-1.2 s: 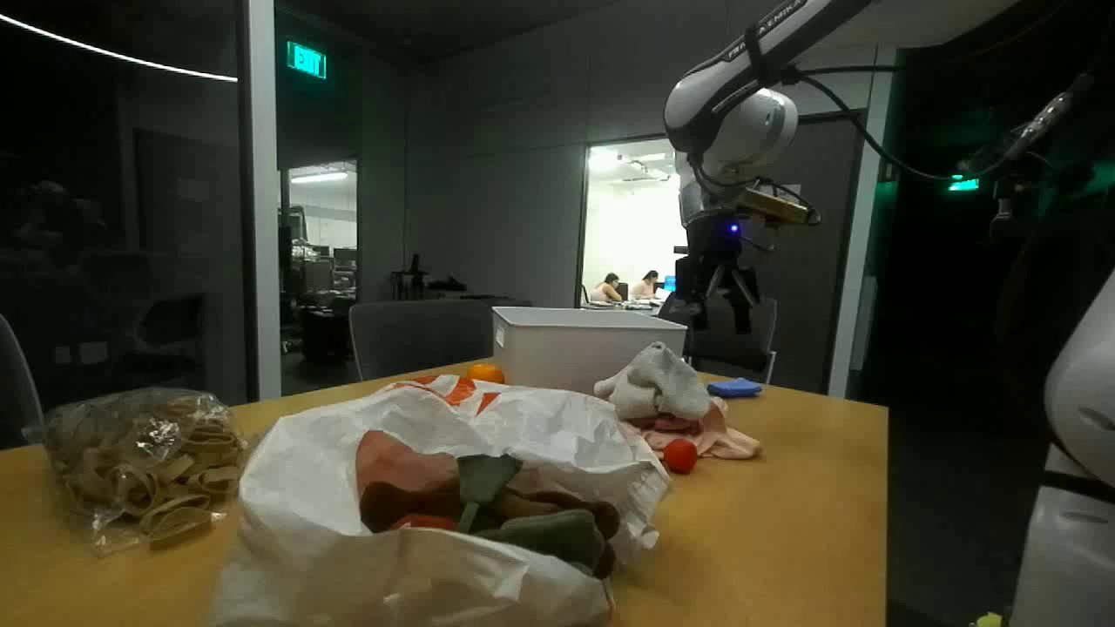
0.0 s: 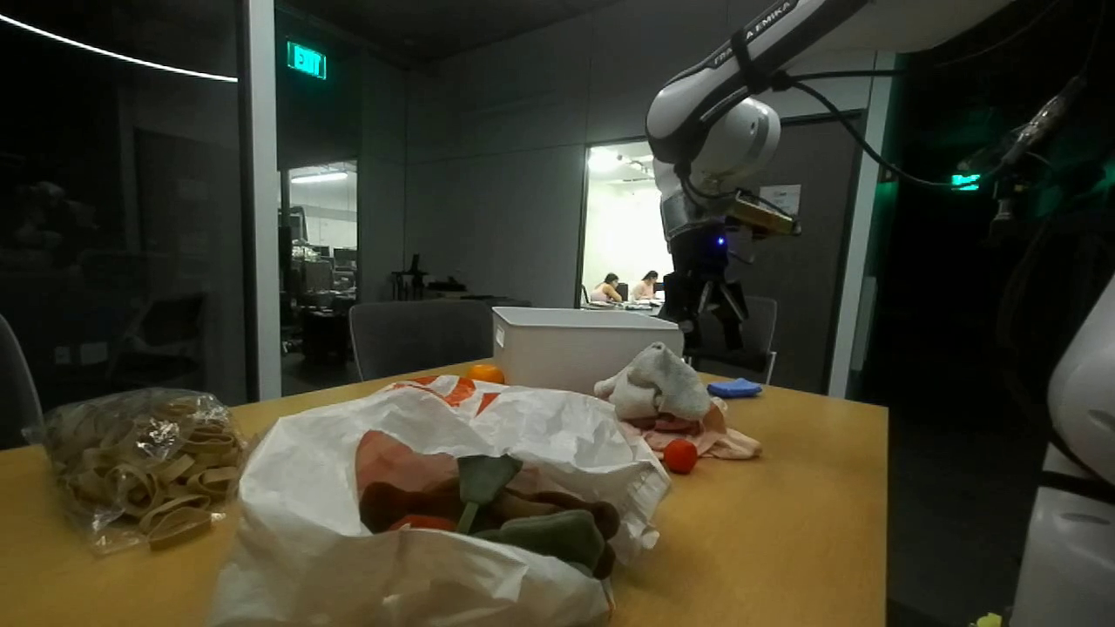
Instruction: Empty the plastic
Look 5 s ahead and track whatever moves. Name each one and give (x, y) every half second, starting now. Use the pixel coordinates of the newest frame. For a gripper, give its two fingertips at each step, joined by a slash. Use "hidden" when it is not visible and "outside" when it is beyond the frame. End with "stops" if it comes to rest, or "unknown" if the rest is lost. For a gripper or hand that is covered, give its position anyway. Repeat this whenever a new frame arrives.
plush branch toy with green leaves and red fruit: (493, 521) (493, 521) (493, 521) (493, 521) (494, 521) (497, 524) (503, 526) (522, 508) (547, 468) (595, 413) (681, 357)
white plastic bag with orange print: (443, 507) (443, 507) (443, 507) (443, 507) (443, 506) (443, 505) (446, 509) (455, 504) stops
gripper: (736, 349)/(699, 350) (696, 376)/(676, 391) (653, 375)/(643, 397) (620, 436)/(606, 466) (575, 485)/(541, 527) (549, 500)/(511, 544) (560, 535)/(533, 575) (559, 544)/(551, 559) (576, 475)/(570, 486) (656, 398)/(653, 402) (734, 336)/(731, 336)

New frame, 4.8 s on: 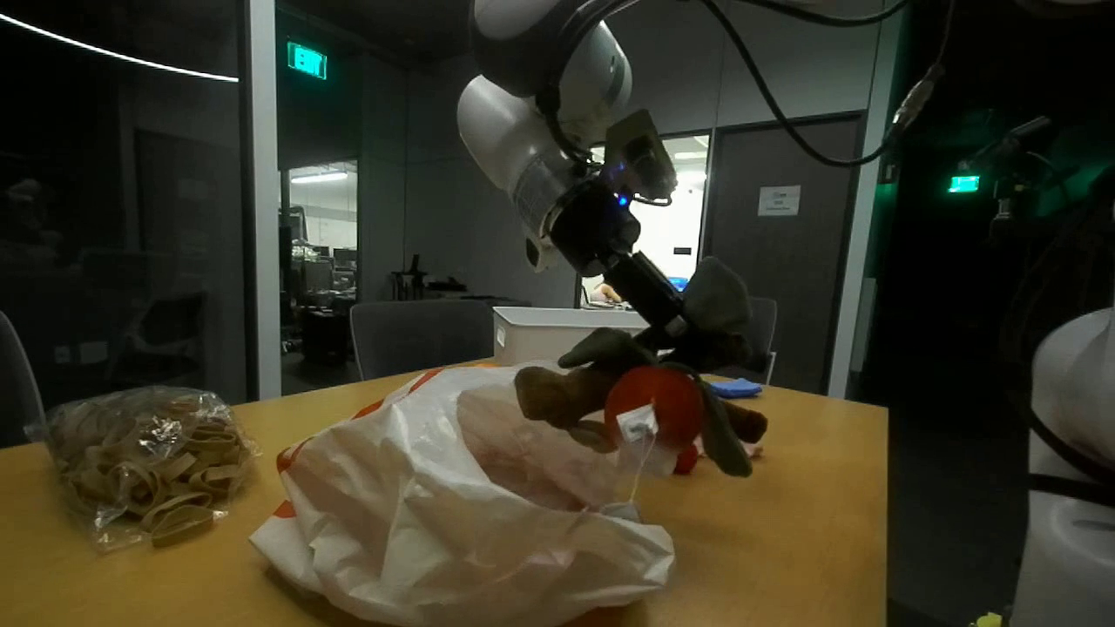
plush branch toy with green leaves and red fruit: (646, 376) (733, 329) (751, 294) (678, 264) (554, 282) (519, 322) (484, 362) (451, 399) stops
gripper: (708, 355)/(705, 355) (778, 296)/(775, 299) (796, 256)/(795, 264) (724, 237)/(722, 247) (600, 260)/(596, 269) (520, 263)/(518, 272) (490, 284)/(488, 293) (477, 273)/(471, 302) (539, 251)/(522, 275) (621, 222)/(608, 226) (673, 224)/(675, 224)

